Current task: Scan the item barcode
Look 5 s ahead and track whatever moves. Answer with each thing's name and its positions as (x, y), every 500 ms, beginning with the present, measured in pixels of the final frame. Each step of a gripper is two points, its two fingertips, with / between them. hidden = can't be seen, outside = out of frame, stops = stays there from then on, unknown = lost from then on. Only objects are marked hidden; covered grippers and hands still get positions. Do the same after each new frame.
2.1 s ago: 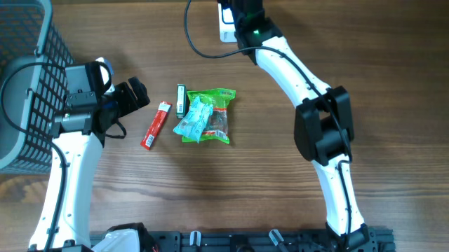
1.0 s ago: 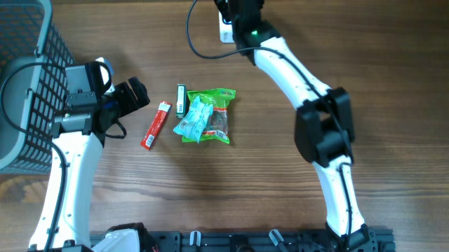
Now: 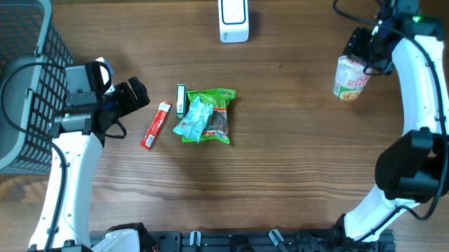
instant noodle cup: (351, 78) (353, 87) (353, 87) (353, 87) (353, 87) (353, 87) (359, 90) (367, 91) stops
robot's right gripper: (347, 53)/(372, 64) (339, 63)/(371, 77) (344, 56)/(353, 59) (313, 70)/(315, 70) (343, 79)/(349, 80) (328, 69)/(330, 70) (330, 80)/(334, 81) (337, 85)/(347, 87) (246, 70)/(275, 70) (196, 116)/(221, 116) (189, 125)/(210, 128)

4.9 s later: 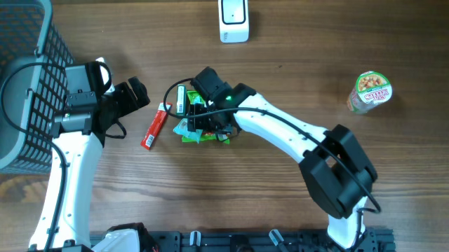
light blue packet: (194, 120) (194, 120) (192, 120) (194, 119) (226, 101) (248, 108) (248, 118) (251, 111) (253, 92) (255, 38) hidden
robot's right gripper: (189, 126)/(211, 128) (194, 122)/(203, 124) (193, 120)/(205, 122) (198, 119)/(199, 119) (232, 96)/(233, 96) (247, 110)/(248, 110) (249, 117)/(250, 117) (252, 115)/(253, 115) (257, 101)/(258, 100) (254, 24)/(255, 24) (247, 3)/(248, 3)

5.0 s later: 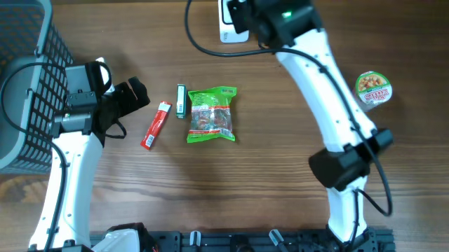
light blue packet: hidden hidden (246, 0) (238, 3) (229, 4) (230, 3) (238, 3) (242, 6) (234, 8) stops
robot's right gripper: (247, 3)/(248, 3) outside outside outside (220, 9)/(221, 8) outside outside (235, 2)/(235, 1) (231, 9)/(232, 9) (228, 14)/(229, 13) (226, 11)/(227, 11)

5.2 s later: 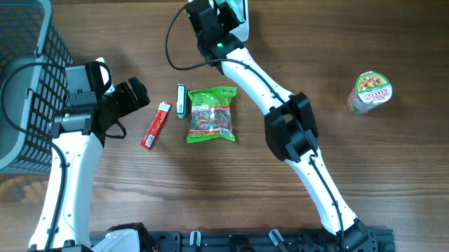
light blue packet: (232, 6) hidden (289, 61) (303, 90) (313, 106) (323, 108) (327, 108) stops
green snack bag: (211, 115) (211, 115) (211, 115) (211, 115) (211, 115) (211, 115) (211, 115) (211, 115) (211, 115) (222, 115) (224, 115)
robot's right gripper: (225, 6)/(226, 6) (251, 4)/(252, 3) (294, 55)/(296, 55) (299, 89)/(300, 89) (313, 102)/(314, 102) (304, 102)/(329, 100) (297, 96)/(325, 95) (255, 84)/(275, 87) (216, 113)/(230, 112) (232, 108)/(249, 108) (228, 113)/(228, 113)

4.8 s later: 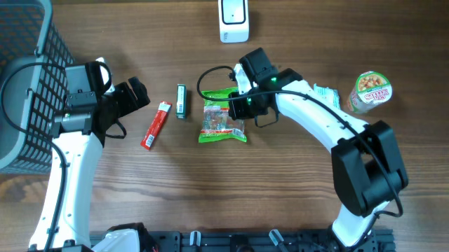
robot's right gripper: (230, 113)/(230, 113) (233, 127)/(234, 127) (230, 129)/(233, 130) (237, 125)/(237, 125) (244, 138)/(244, 138) (239, 126)/(239, 126) (229, 141)/(229, 141) (225, 125)/(227, 125) (236, 139)/(237, 139) (220, 108)/(245, 107) (225, 112)/(250, 112)

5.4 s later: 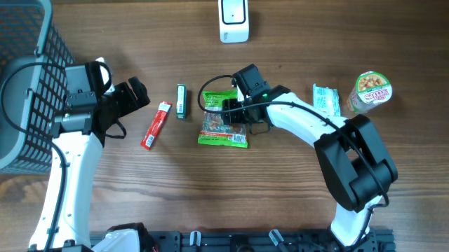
green snack bag: (224, 118) (224, 118) (228, 103) (231, 98) (230, 127) (231, 132) (231, 128) (229, 101) (220, 60) (199, 14) hidden
robot's right gripper: (223, 116)/(242, 116) (232, 117)/(233, 117) (237, 88)/(238, 88) (235, 92)/(236, 92) (235, 126)/(236, 127) (235, 123)/(248, 133) (231, 126)/(232, 127) (229, 97)/(230, 97) (215, 53)/(216, 53) outside outside

